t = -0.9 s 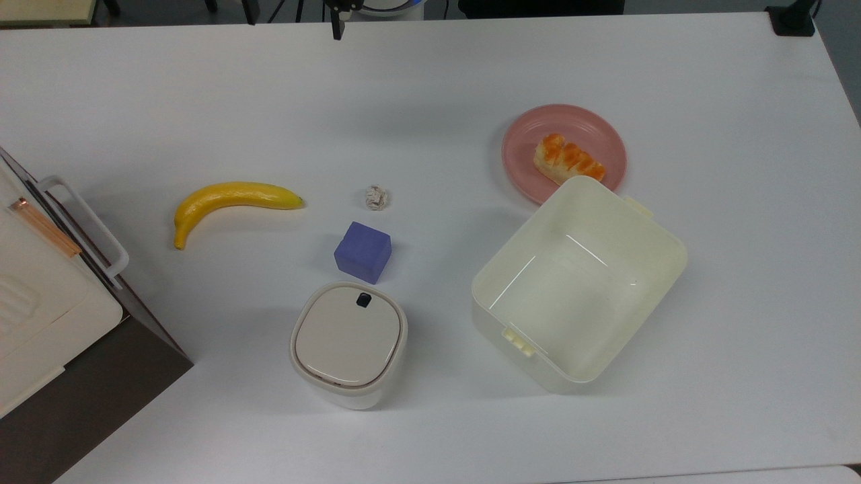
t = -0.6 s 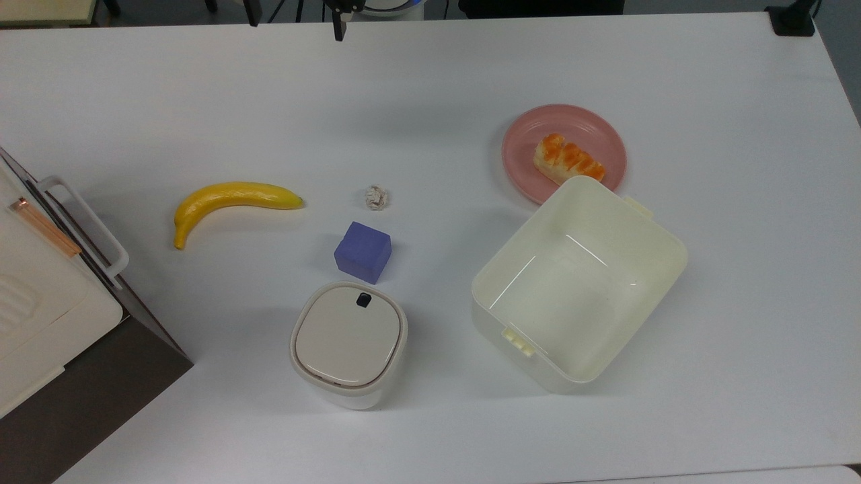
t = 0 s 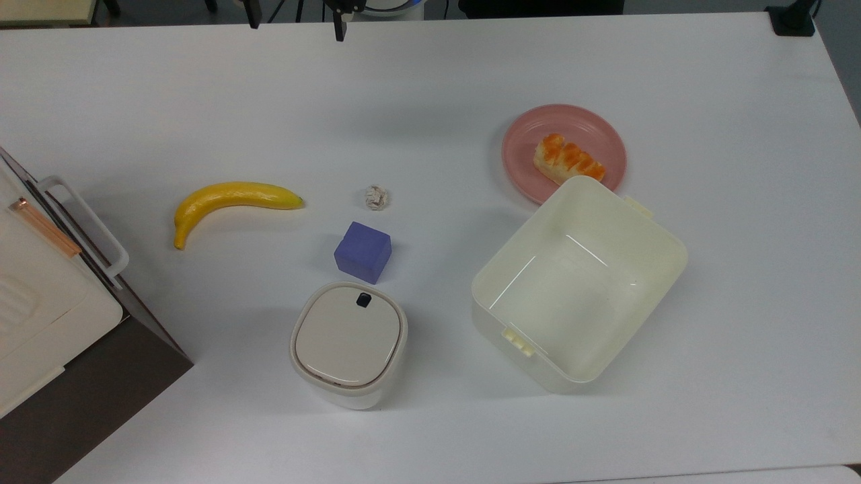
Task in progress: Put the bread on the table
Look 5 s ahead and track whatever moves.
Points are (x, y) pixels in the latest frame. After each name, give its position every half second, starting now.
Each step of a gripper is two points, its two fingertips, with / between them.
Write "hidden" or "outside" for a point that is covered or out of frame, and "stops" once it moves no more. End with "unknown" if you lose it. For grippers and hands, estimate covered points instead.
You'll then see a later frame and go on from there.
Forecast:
toasted bread roll: (569, 161) (569, 161) (569, 161) (569, 161) (569, 161) (569, 161) (569, 161) (567, 163) (547, 154) (503, 121) (432, 115)
gripper: (260, 23)/(338, 34) (265, 21)/(343, 28) (330, 51)/(397, 47) (411, 71)/(454, 55) (506, 97)/(546, 85) (531, 113)/(579, 111) (542, 141)/(585, 137) (545, 161)/(582, 157) (546, 167)/(553, 166) (503, 94)/(507, 90) (415, 115)/(420, 113)

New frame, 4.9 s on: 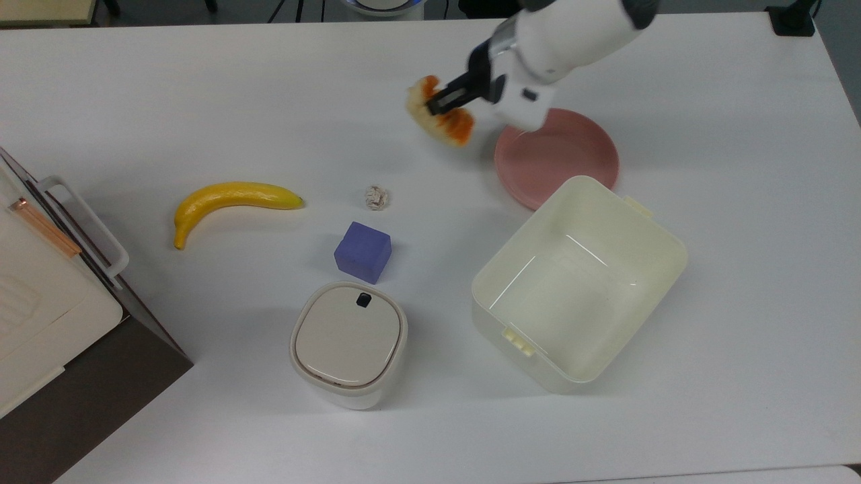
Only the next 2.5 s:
toasted bread roll: (439, 113) (394, 125) (362, 131) (348, 129) stops
gripper: (432, 112)/(436, 110) (381, 126)/(387, 122) (373, 132)/(412, 115) (351, 109)/(413, 109) (265, 69)/(341, 84) (248, 48)/(325, 70)

